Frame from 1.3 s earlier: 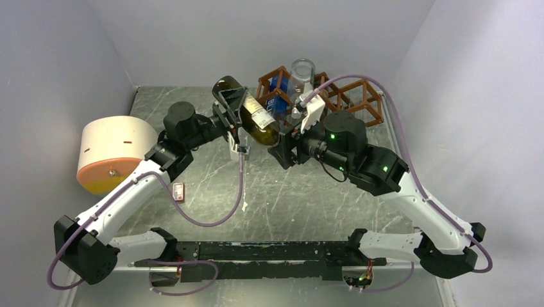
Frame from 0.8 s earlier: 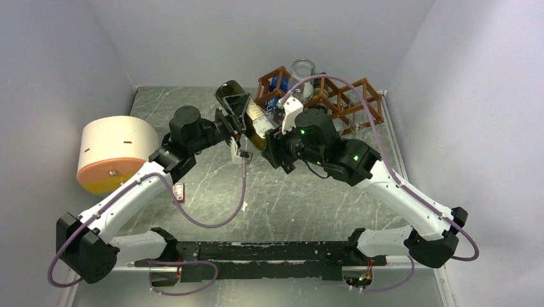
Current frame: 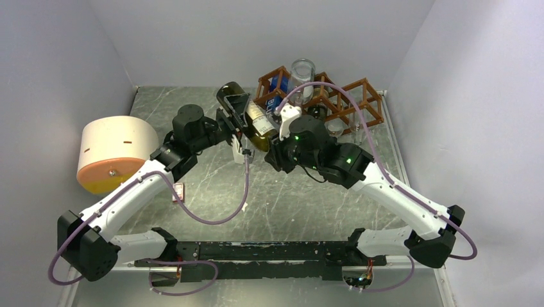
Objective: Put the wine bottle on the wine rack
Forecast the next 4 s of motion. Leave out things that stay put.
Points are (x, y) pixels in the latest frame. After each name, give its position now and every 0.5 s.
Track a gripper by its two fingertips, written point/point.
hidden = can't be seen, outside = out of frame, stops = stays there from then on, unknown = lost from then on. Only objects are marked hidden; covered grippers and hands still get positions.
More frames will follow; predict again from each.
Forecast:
dark green wine bottle: (251, 121) (272, 99) (323, 67) (346, 83) (345, 94) (343, 98) stops
robot's left gripper: (251, 96)/(247, 112) (248, 86)/(250, 105) (231, 68)/(250, 93) (202, 36)/(236, 57) (201, 37)/(235, 59) (202, 40)/(235, 63) (199, 34)/(233, 57) (212, 114)/(238, 121) (174, 135)/(200, 141)
robot's right gripper: (267, 156)/(274, 152) (281, 139)/(290, 136) (315, 107)/(324, 106) (338, 113)/(346, 114) (335, 121)/(342, 123) (331, 117)/(346, 121) (336, 106)/(357, 115) (344, 133)/(364, 145) (374, 132)/(396, 146)

